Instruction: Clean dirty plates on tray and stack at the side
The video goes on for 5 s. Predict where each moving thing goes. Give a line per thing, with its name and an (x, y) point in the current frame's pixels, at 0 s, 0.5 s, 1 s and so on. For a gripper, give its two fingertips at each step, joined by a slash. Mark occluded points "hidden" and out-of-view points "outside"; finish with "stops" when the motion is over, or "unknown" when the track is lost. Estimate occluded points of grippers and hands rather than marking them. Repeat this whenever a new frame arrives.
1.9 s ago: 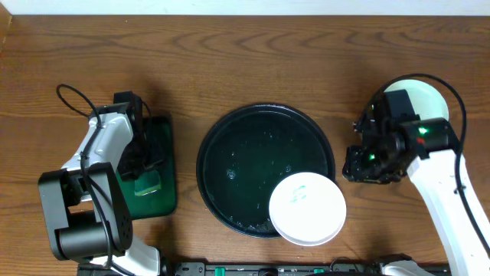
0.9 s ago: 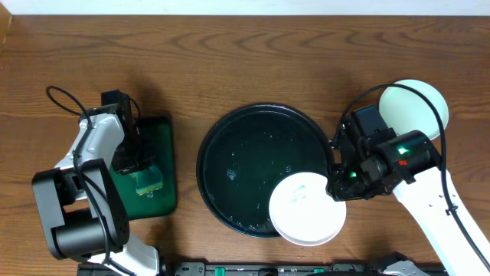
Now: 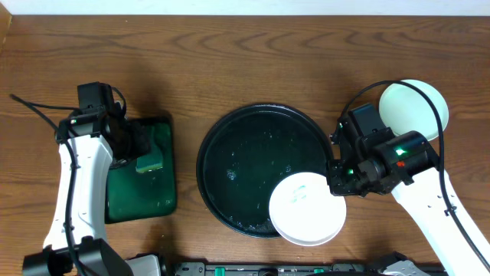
white plate: (307, 209) (307, 209) (307, 209) (307, 209) (307, 209) (307, 209) (307, 209) (307, 209) (300, 205) (290, 189) (284, 177)
green and yellow sponge: (149, 154) (149, 155) (149, 155) (149, 155) (149, 156) (148, 143) (145, 125) (145, 125) (146, 126) (146, 129) (161, 136)
robot's left gripper: (128, 154)/(144, 147) (136, 164)/(157, 154) (137, 152)/(156, 143) (144, 154)/(153, 149) (147, 153)/(153, 150) (146, 142)/(148, 141) (143, 129)/(145, 128) (143, 129)/(145, 128) (142, 128)/(144, 127) (143, 128)/(145, 127) (148, 138)/(150, 137)
robot's right gripper: (331, 185)/(337, 184) (331, 186)/(338, 185) (332, 187)/(339, 187) (333, 190)/(340, 189) (333, 190)/(340, 189) (336, 189)/(337, 189) (342, 202)/(352, 203) (333, 218)/(352, 223) (334, 220)/(334, 220) (319, 189)/(319, 189) (319, 175)/(319, 175)

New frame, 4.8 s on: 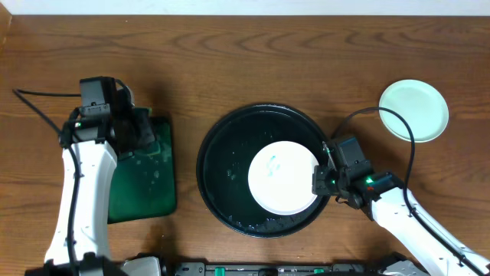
green and yellow sponge: (146, 131) (184, 143) (222, 153) (266, 158) (289, 165) (290, 171) (263, 169) (256, 166) (279, 168) (285, 171) (263, 166)
robot's left gripper: (144, 134)/(146, 133) (160, 144)/(162, 143) (225, 154)/(227, 154) (273, 158)/(275, 157) (292, 168)/(293, 168) (291, 176)/(292, 175) (255, 173)/(257, 173) (248, 166)/(250, 166) (294, 172)/(296, 172) (286, 180)/(288, 180) (264, 174)/(266, 174)

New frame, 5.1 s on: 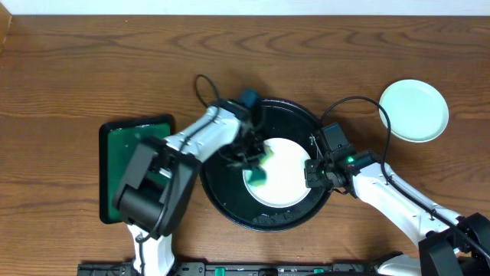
green and yellow sponge: (258, 165) (260, 151) (262, 150) (265, 149) (261, 153) (258, 167) (271, 169) (279, 169) (279, 169) (279, 169) (274, 168)
round black tray: (267, 164) (269, 155) (269, 154) (270, 154) (269, 154) (269, 158) (271, 159) (273, 159) (274, 159) (273, 159) (270, 158)
robot's left gripper: (255, 168)/(257, 168) (257, 152)/(259, 151) (292, 147)/(293, 147) (278, 148)/(280, 147) (255, 156)/(256, 155) (250, 173)/(252, 173) (278, 174)/(280, 174) stops
robot's right gripper: (314, 174)/(314, 174) (313, 173)/(313, 173) (314, 172)/(314, 172) (314, 173)/(314, 173) (315, 173)/(315, 173) (318, 176)/(318, 176) (319, 175)/(328, 175) (314, 169)/(337, 169) (301, 160)/(324, 160) (301, 173)/(317, 175) (305, 172)/(305, 172)

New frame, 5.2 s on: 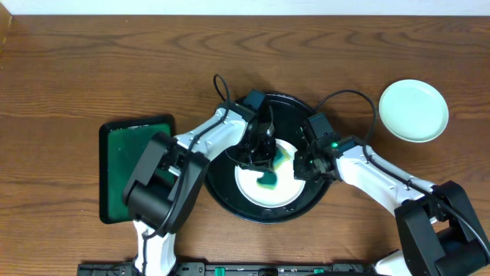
white plate: (270, 172) (269, 172) (268, 172) (268, 172) (268, 172) (263, 170) (250, 166) (250, 166) (249, 167) (240, 167) (229, 165)
green and yellow sponge: (272, 167) (244, 154) (178, 150) (148, 156) (145, 163) stops
round black tray: (269, 157) (266, 156) (265, 156) (265, 156) (265, 156) (260, 155) (250, 154) stops
robot's left gripper: (269, 171)/(270, 170) (242, 152)/(244, 152) (169, 145)/(171, 144) (130, 150)/(133, 149) (131, 162)/(154, 149) (131, 161)/(159, 143) (145, 176)/(175, 160) stops
robot's right gripper: (301, 172)/(301, 172) (300, 172)/(300, 172) (299, 173)/(299, 173) (299, 173)/(299, 173) (298, 173)/(298, 173) (294, 169)/(294, 169) (285, 143)/(285, 143) (274, 146)/(286, 146) (260, 158)/(291, 162) (259, 160)/(265, 161) (262, 158)/(262, 158)

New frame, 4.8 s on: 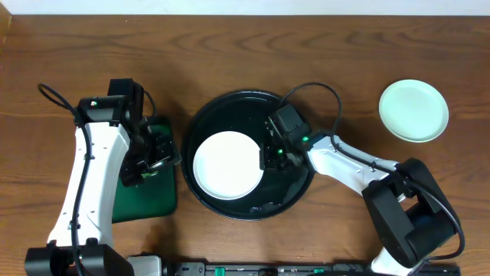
white plate: (228, 166) (229, 164) (231, 163) (232, 162) (224, 155) (231, 151) (245, 140) (260, 128) (273, 123) (280, 120) (286, 120)
robot's right gripper: (261, 161)/(261, 161) (274, 143)/(274, 143) (271, 151)/(298, 161) (253, 164)/(266, 171) (253, 167)/(253, 167) (264, 152)/(264, 152) (280, 131)/(280, 131) (289, 114)/(289, 114) (295, 103)/(295, 103) (286, 103)/(286, 103) (291, 102)/(291, 102)

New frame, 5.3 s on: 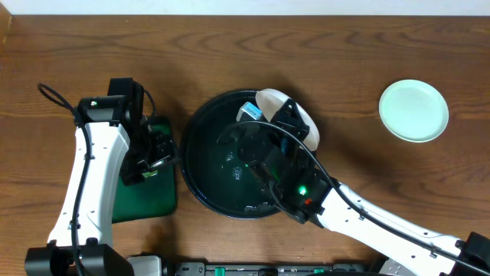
white plate: (287, 120) (276, 132) (253, 133) (347, 110) (414, 126) (418, 124) (410, 110) stops
robot's left gripper: (145, 178)/(176, 162) (145, 177)/(176, 162) (145, 177)/(176, 161) (145, 175)/(176, 159) (145, 175)/(176, 159) (146, 173)/(176, 158) (146, 172)/(176, 156) (146, 170)/(176, 154) (146, 165)/(176, 149) (142, 154)/(171, 139) (141, 154)/(170, 139)
robot's right gripper: (291, 102)/(291, 102) (285, 117)/(285, 117) (290, 127)/(290, 127) (383, 126)/(383, 126) (455, 154)/(455, 154) (444, 152)/(444, 152) (415, 121)/(429, 142) (410, 120)/(433, 149) (401, 95)/(440, 108) (350, 157)/(392, 136) (348, 172)/(389, 151)

